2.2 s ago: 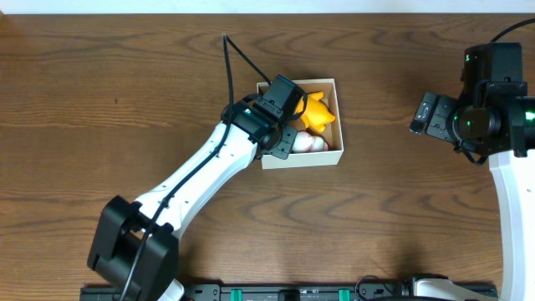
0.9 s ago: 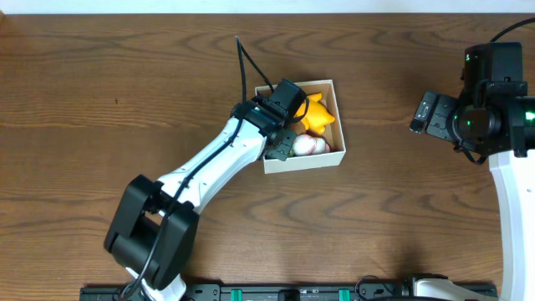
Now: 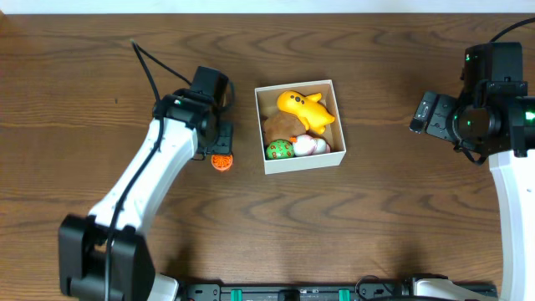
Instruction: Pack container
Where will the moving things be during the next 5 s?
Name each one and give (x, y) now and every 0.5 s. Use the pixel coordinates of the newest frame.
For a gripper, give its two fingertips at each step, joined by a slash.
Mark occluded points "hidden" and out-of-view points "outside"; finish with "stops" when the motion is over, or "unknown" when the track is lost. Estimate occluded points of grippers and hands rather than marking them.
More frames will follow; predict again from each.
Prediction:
orange lattice ball: (222, 161) (222, 161) (221, 161) (220, 161) (218, 155) hidden hidden hidden (324, 130) stops
robot's left gripper: (200, 143)/(225, 145) (204, 155)/(233, 158) (207, 159)/(234, 162) (211, 160)/(231, 162) (210, 157)/(228, 158) (237, 120)/(257, 125) (300, 125)/(317, 134) (302, 122)/(327, 143) (264, 108)/(301, 136) (115, 139)/(173, 134) (88, 164)/(147, 150)
robot's right gripper: (421, 117)/(472, 135) (421, 117)/(472, 135) (421, 117)/(472, 135) (421, 117)/(472, 135) (421, 117)/(472, 135) (421, 118)/(472, 136) (421, 119)/(472, 137) (421, 119)/(472, 137) (419, 115)/(470, 131) (390, 109)/(448, 101) (408, 140)/(471, 129)

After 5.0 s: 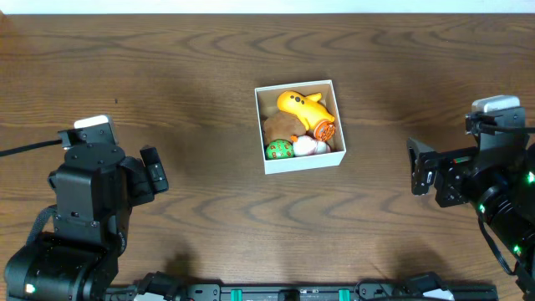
robot's left gripper: (88, 164)/(147, 150) (88, 164)/(147, 150) (88, 164)/(147, 150) (88, 164)/(147, 150) (88, 164)/(147, 150) (88, 164)/(147, 150) (88, 164)/(147, 150) (88, 164)/(147, 150) (73, 159)/(128, 136) (111, 176)/(155, 159) (126, 178)/(165, 163)
robot's right gripper: (408, 140)/(471, 129) (407, 147)/(469, 137) (410, 152)/(472, 142) (434, 159)/(492, 167) (391, 187)/(435, 190) (386, 190)/(428, 191) stops

